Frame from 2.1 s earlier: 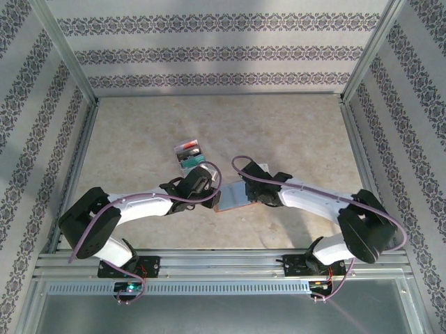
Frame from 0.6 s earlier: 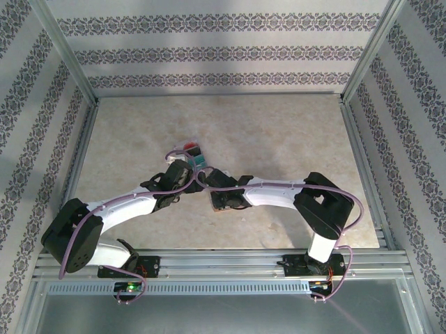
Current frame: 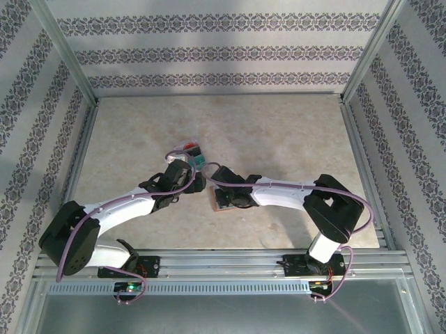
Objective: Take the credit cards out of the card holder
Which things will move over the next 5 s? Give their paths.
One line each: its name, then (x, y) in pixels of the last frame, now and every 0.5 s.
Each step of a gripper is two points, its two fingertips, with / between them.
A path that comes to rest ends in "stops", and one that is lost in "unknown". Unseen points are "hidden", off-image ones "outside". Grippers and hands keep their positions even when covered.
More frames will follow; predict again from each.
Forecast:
open brown card holder: (233, 196) (239, 193) (252, 192) (251, 192) (239, 196) stops
teal credit card: hidden (229, 194) (243, 193) (243, 192) (230, 196) stops
robot's left gripper: (177, 179)/(201, 178) (175, 179)/(199, 178) (178, 179)/(202, 180) (193, 181)/(216, 186) (198, 181)/(216, 184) (221, 195)/(227, 196) (222, 197)/(227, 198) (220, 196)/(227, 197) (219, 192)/(224, 193) (216, 197)/(219, 198) (217, 197)/(219, 198)
robot's right gripper: (222, 198)/(225, 197) (231, 193)/(235, 192) (243, 192)/(252, 191) (259, 189)/(259, 189) (238, 193)/(238, 193) (236, 193)/(238, 193) (251, 193)/(256, 194) (257, 191)/(262, 191) (237, 196)/(239, 196) (229, 196)/(233, 196) (232, 197)/(238, 197)

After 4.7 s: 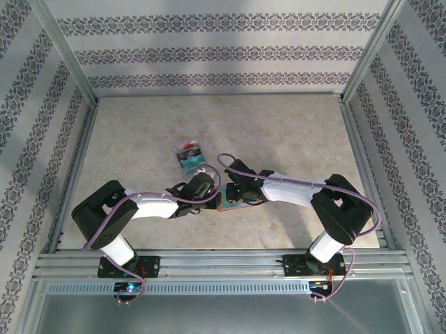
teal credit card: (228, 197) (228, 197) (228, 197) (228, 197) (228, 196) (228, 194) (228, 193) (231, 192) (234, 192) (239, 191) (245, 190)
robot's right gripper: (230, 196)/(235, 196) (233, 197)/(239, 197) (231, 197)/(236, 198) (231, 197)/(235, 198) (228, 195)/(231, 196) (230, 191)/(232, 193) (232, 190)/(234, 191) (233, 189)/(234, 191) (237, 191)/(238, 192) (244, 189)/(244, 190) (250, 189)/(250, 189)

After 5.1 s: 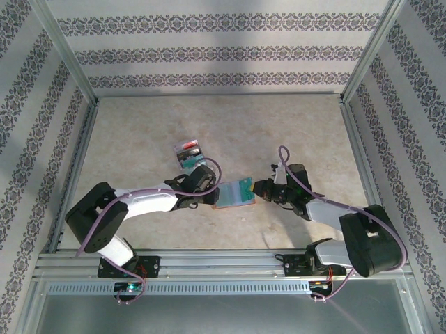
teal credit card: (246, 189) (247, 182) (238, 193) (236, 190) (234, 187) (232, 184) (234, 183) (232, 186) (223, 183) (205, 168) (193, 158)
robot's left gripper: (210, 193)/(216, 194) (208, 170)/(223, 175) (223, 174)/(231, 187) (228, 182)/(231, 192) (230, 193)/(230, 193) (226, 176)/(226, 176) (225, 170)/(227, 175) (225, 165)/(227, 179) (225, 186)/(225, 187) (201, 168)/(201, 168) (188, 155)/(188, 155)
robot's right gripper: (251, 188)/(251, 188) (252, 180)/(252, 181) (241, 191)/(241, 191) (236, 198)/(236, 198) (234, 200)/(237, 195) (236, 192)/(241, 186) (237, 187)/(237, 187) (233, 194)/(233, 194) (232, 196)/(233, 196) (238, 190)/(250, 183) (246, 186)/(267, 183)

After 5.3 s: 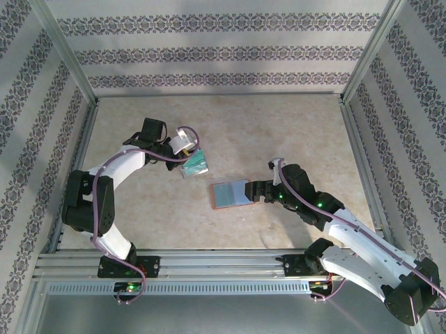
open brown card holder: (233, 194) (233, 194) (233, 194) (233, 194) (233, 195) (233, 195) (235, 194) (239, 192) (243, 191) stops
robot's left gripper: (189, 157)/(189, 157) (189, 160)/(190, 160) (187, 148)/(191, 155) (153, 132)/(176, 143) (139, 134)/(165, 139) (138, 134)/(164, 138) (140, 139)/(167, 142) (161, 145)/(187, 152) (194, 173)/(212, 180) (215, 189)/(227, 195) (220, 190)/(228, 194)
robot's right gripper: (247, 186)/(269, 184) (247, 186)/(269, 184) (236, 194)/(249, 191) (219, 199)/(230, 196) (217, 203)/(228, 199) (220, 201)/(225, 199) (225, 197)/(230, 196) (235, 195)/(243, 193) (249, 192)/(255, 191) (256, 193)/(263, 193) (264, 191)/(271, 190)

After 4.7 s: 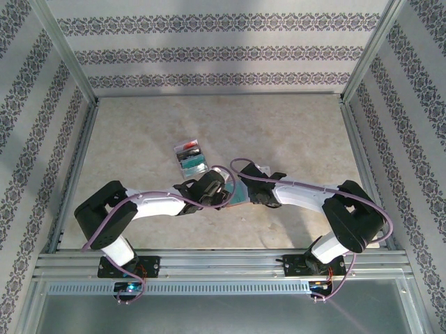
robot's right gripper: (258, 194)/(265, 194) (268, 182)/(275, 183) (247, 191)/(251, 191) (237, 195)/(242, 195) (239, 193)/(244, 193) (238, 194)/(243, 194) (237, 192)/(242, 194) (234, 192)/(238, 194) (236, 190)/(238, 192) (239, 187)/(241, 189) (241, 186)/(243, 188)

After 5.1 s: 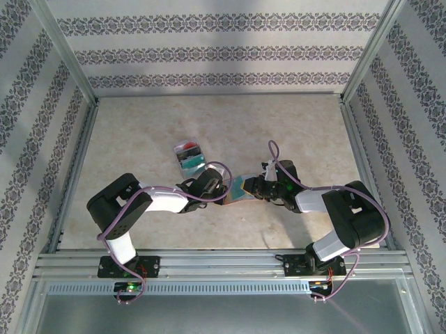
teal credit card: (237, 188) (240, 189) (246, 188) (245, 187) (241, 188) (237, 190) (236, 183) (238, 174) (238, 176) (232, 183) (224, 191)
robot's left gripper: (223, 191)/(225, 191) (223, 191)/(225, 191) (218, 183)/(228, 187) (228, 167)/(240, 179) (230, 173)/(237, 185) (236, 186)/(236, 186) (232, 179)/(232, 180) (233, 171)/(233, 171) (225, 162)/(229, 174) (218, 162)/(220, 179) (220, 177)/(220, 191)
robot's right gripper: (241, 186)/(243, 187) (247, 189)/(247, 189) (253, 187)/(253, 187) (251, 186)/(251, 186) (247, 189)/(248, 189) (245, 189)/(245, 189) (242, 184)/(248, 179) (236, 182)/(236, 181) (235, 184)/(236, 184) (229, 196)/(229, 196) (225, 201)/(226, 201)

